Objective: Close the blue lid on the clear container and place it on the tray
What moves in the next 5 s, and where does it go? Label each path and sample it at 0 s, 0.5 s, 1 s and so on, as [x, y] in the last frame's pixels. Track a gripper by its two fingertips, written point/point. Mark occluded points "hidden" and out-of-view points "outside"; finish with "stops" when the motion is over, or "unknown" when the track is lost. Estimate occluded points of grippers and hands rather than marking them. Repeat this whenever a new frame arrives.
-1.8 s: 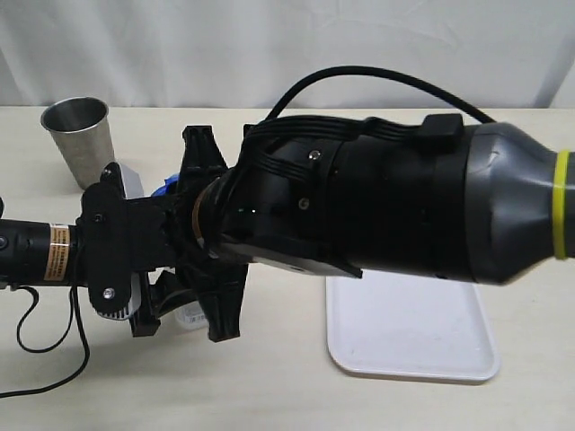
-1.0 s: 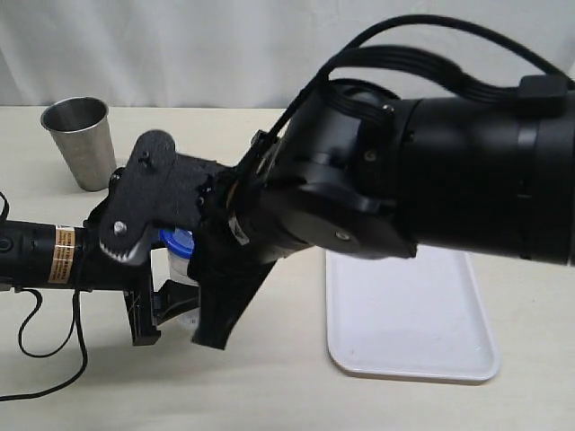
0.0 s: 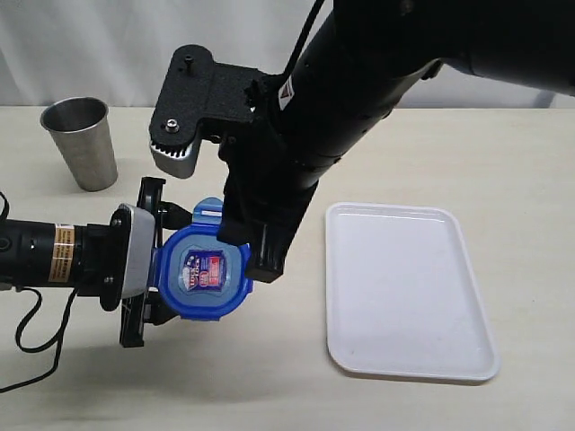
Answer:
clear plastic container: [201, 276] [199, 279] [198, 284] [197, 289] [201, 261] [199, 256] [198, 254] [197, 251] [196, 249] [196, 249] [193, 255]
blue lid: [203, 268] [200, 273] [199, 278] [199, 287] [204, 247] [202, 220] [216, 213] [234, 210] [244, 208] [244, 208] [241, 216]
robot's left gripper: [227, 233]/[219, 296] [226, 233]/[218, 296] [222, 242]/[213, 305] [223, 246]/[213, 310] [219, 233]/[221, 295] [210, 223]/[225, 274] stops
robot's right gripper: [230, 232]/[240, 188] [212, 254]/[222, 210] [213, 262]/[221, 224] [211, 279]/[219, 243] [215, 225]/[230, 192] [211, 163]/[239, 145] [228, 191]/[231, 189] [275, 202]/[278, 200] [273, 168]/[277, 165] [218, 154]/[260, 145] [210, 191]/[243, 182]

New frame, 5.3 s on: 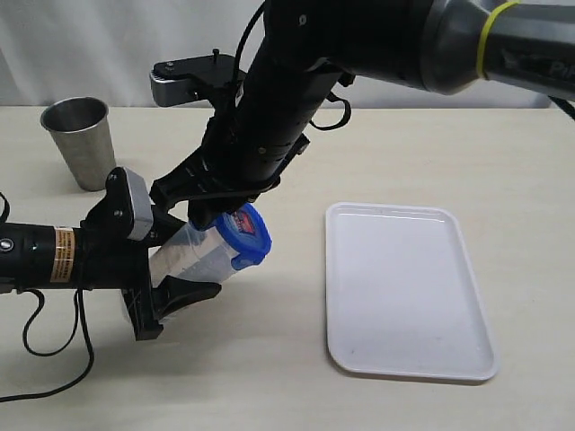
clear plastic container: [190, 264] [189, 265] [193, 261] [202, 254] [207, 244] [232, 233] [298, 221] [307, 187] [306, 203] [315, 211] [331, 214]
blue lid: [237, 228] [238, 229] [238, 223] [232, 208] [224, 189] [253, 175] [338, 182] [367, 177] [373, 219] [381, 245] [389, 262]
robot's left gripper: [208, 236]/[222, 287] [208, 238]/[222, 288] [209, 238]/[222, 289] [222, 214]/[237, 266] [217, 207]/[235, 256] [240, 203]/[263, 243] [300, 196]/[324, 245] [315, 160]/[319, 220] [320, 195]/[299, 244] [367, 204]/[332, 247] [380, 215]/[333, 248]
robot's right gripper: [199, 216]/[231, 204] [204, 222]/[233, 210] [209, 231]/[235, 212] [179, 152]/[207, 134] [253, 45]/[259, 41] [443, 34]/[448, 30] outside outside outside outside outside

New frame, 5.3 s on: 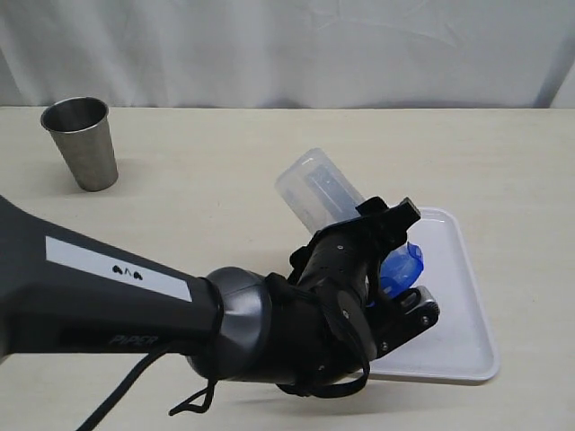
clear plastic container: [342, 215] [359, 237] [407, 255] [464, 241] [482, 232] [434, 234] [425, 251] [419, 254] [415, 248] [412, 243] [412, 244]
blue lid: [395, 273] [424, 277] [481, 251] [521, 194] [509, 169] [452, 178] [442, 196] [435, 200] [431, 196] [428, 192] [427, 192]
robot's left gripper: [380, 215]/[333, 248] [383, 222]/[350, 267] [448, 237]/[453, 303] [491, 204]/[516, 262] [503, 197]/[517, 258] [451, 208]/[467, 257] [444, 212]/[459, 260] [431, 218]/[447, 262] [429, 217]/[446, 261] [410, 220]/[429, 280] [356, 217]/[366, 258]
robot's right gripper: outside outside outside outside outside [482, 182]/[487, 178] [435, 172]/[439, 170] [440, 197]/[443, 195] stops

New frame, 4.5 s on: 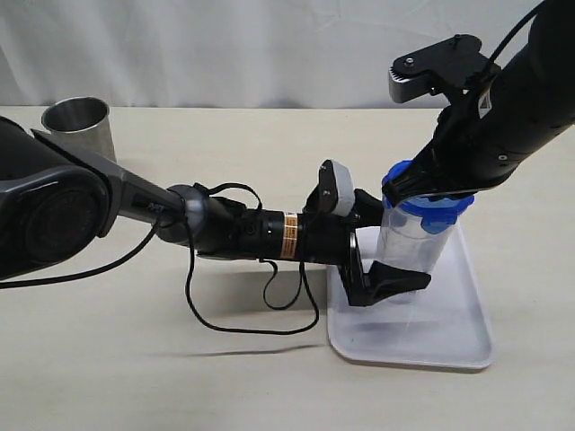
robot's left gripper: [414, 221]/[434, 281] [362, 215]/[371, 260] [333, 206]/[333, 206] [283, 148]/[283, 148] [150, 38]/[150, 38] outside stops
robot's right gripper: [436, 196]/[439, 195] [436, 196]/[440, 195] [456, 134]/[459, 133] [573, 8]/outside outside stops

